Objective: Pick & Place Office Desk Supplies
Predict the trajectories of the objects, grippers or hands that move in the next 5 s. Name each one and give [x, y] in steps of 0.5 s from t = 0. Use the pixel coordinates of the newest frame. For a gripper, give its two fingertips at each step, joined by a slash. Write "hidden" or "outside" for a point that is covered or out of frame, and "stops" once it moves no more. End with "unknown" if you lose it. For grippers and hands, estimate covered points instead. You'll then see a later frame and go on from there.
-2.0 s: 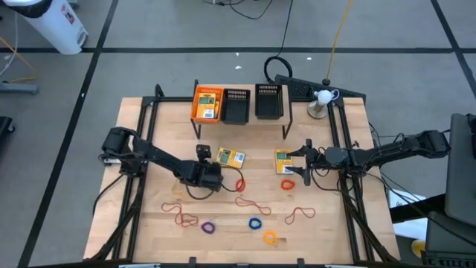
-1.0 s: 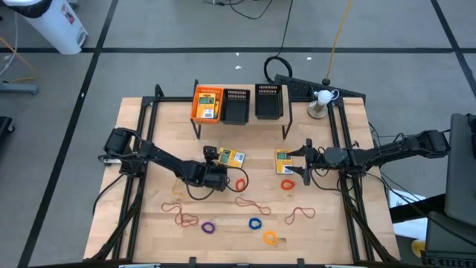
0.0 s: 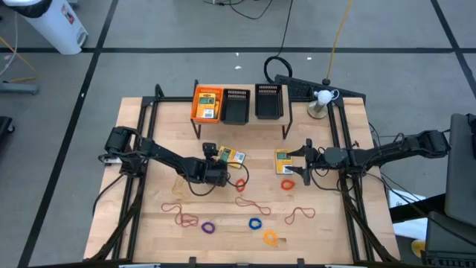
yellow card packet: [231, 157] [231, 157] [231, 157] [231, 157] [232, 157] [232, 157] [232, 156] [231, 154] [234, 150] [237, 146] [237, 140]
robot's left gripper: [216, 151]/[216, 161] [214, 151]/[214, 161] [213, 149]/[213, 159] [215, 148]/[216, 158] [216, 148]/[217, 158] [217, 152]/[218, 160] [217, 154]/[217, 157] [217, 153]/[217, 153] [224, 150]/[224, 150] [234, 146]/[234, 146] [220, 130]/[220, 130]

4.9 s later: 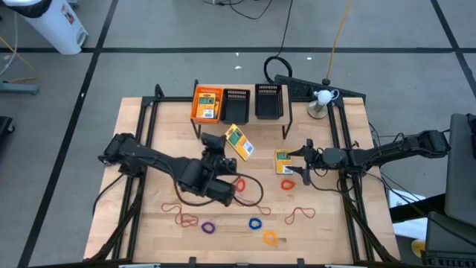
yellow card packet: [239, 142] [231, 132] [221, 127] [208, 129] [207, 118] [208, 104] [208, 102] [209, 103] stops
robot's left gripper: [225, 134]/[225, 134] [210, 119]/[210, 119] [205, 129]/[205, 129] [205, 128]/[205, 128] [208, 122]/[208, 122] [203, 100]/[203, 100] [206, 99]/[206, 99] [208, 101]/[208, 101] [204, 93]/[207, 100] [201, 88]/[206, 98] [239, 149]/[241, 161]

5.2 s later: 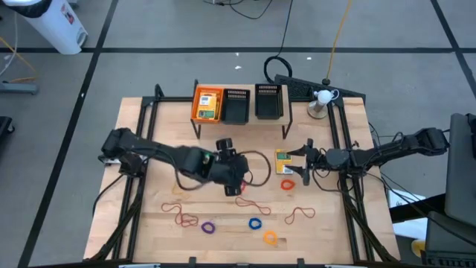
yellow card packet: [284, 162] [284, 162] [284, 162] [282, 162] [279, 161] [275, 157] [274, 165] [273, 165] [272, 161] stops
robot's left gripper: [241, 156]/[244, 168] [236, 151]/[239, 162] [235, 148]/[237, 159] [232, 152]/[234, 163] [232, 152]/[234, 163] [232, 149]/[235, 160] [248, 139]/[252, 150] [264, 142]/[266, 154] [268, 145]/[271, 158] [272, 144]/[275, 157] [276, 143]/[279, 155]
robot's right gripper: [287, 166]/[289, 154] [290, 151]/[294, 140] [287, 157]/[290, 146] [281, 158]/[283, 148] [280, 149]/[280, 149] [281, 151]/[281, 151] [287, 153]/[287, 153] stops

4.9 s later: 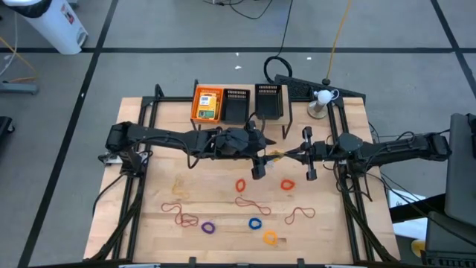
yellow card packet: [273, 159] [273, 159] [272, 160] [273, 158] [273, 157] [274, 155] [256, 144] [229, 120] [219, 112] [213, 109] [208, 107]
robot's left gripper: [276, 143]/[279, 155] [279, 145]/[281, 157] [278, 143]/[281, 154] [277, 141]/[280, 153] [278, 146]/[279, 148] [278, 147]/[278, 147] [265, 142]/[265, 142] [228, 113]/[228, 113] [220, 88]/[220, 88] [211, 78]/[211, 78] [208, 91]/[208, 91]

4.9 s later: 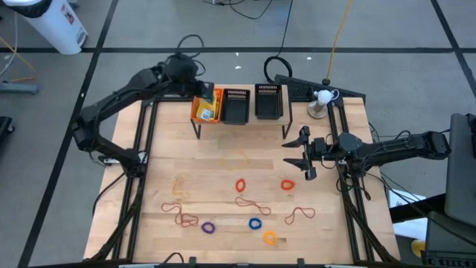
robot's left gripper: [207, 89]/[207, 89] [207, 89]/[207, 89] [211, 87]/[211, 87] [212, 90]/[215, 90] [208, 85]/[215, 88] [208, 82]/[210, 90] [209, 111]/[212, 121] [231, 135]/[232, 144] [234, 126]/[237, 135] [234, 121]/[238, 130] [239, 119]/[242, 129]
robot's right gripper: [285, 157]/[284, 144] [285, 157]/[284, 144] [285, 157]/[284, 145] [285, 157]/[284, 145] [285, 157]/[284, 145] [283, 158]/[283, 146] [282, 139]/[286, 128] [284, 134]/[289, 123] stops

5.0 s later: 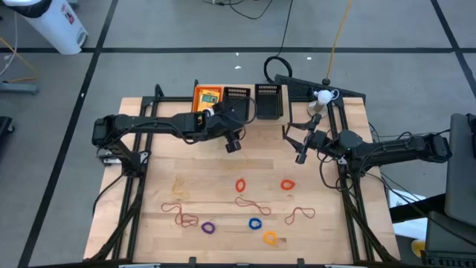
red hair tie: [288, 185] [288, 185] [288, 185] [288, 185] [288, 185] [288, 185] [288, 185] [278, 175] [271, 147] [272, 120] [271, 105]
robot's left gripper: [239, 119]/[242, 129] [233, 140]/[233, 152] [195, 157]/[197, 167] [200, 139]/[205, 150] [200, 128]/[206, 139] [200, 129]/[206, 139] [200, 129]/[206, 139] [201, 129]/[206, 140] [201, 129]/[206, 140] [203, 123]/[209, 133] [213, 123]/[218, 133]
robot's right gripper: [285, 133]/[289, 122] [284, 146]/[287, 134] [294, 177]/[294, 166] [288, 187]/[289, 177] [287, 184]/[289, 175] [289, 183]/[291, 174] [289, 183]/[291, 176] [279, 172]/[279, 172] [273, 140]/[273, 139] [278, 112]/[278, 112] [274, 100]/[275, 98]

